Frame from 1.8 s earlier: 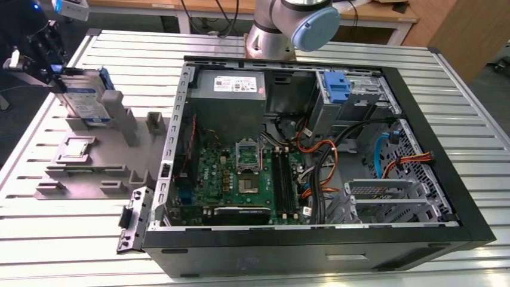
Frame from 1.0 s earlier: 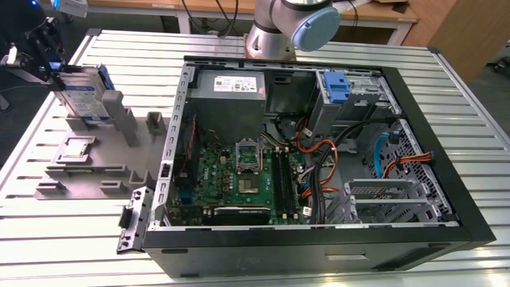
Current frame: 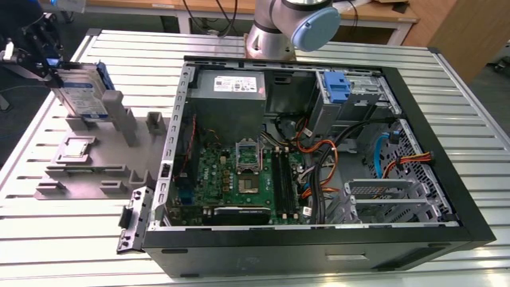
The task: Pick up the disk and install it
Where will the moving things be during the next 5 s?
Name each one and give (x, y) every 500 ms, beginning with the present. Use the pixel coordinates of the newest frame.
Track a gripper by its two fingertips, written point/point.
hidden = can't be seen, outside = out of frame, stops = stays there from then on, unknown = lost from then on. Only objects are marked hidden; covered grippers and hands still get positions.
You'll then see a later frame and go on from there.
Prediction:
hard disk in blue caddy: (86, 92) (85, 91) (85, 90) (84, 88) (84, 87) (83, 84) (82, 83) (81, 82) stops
gripper: (62, 76)/(56, 86) (61, 74)/(55, 85) (60, 73)/(54, 83) (59, 71)/(53, 81) (58, 69)/(52, 79) (57, 68)/(51, 78) (56, 66)/(50, 76) (55, 64)/(49, 74) stops

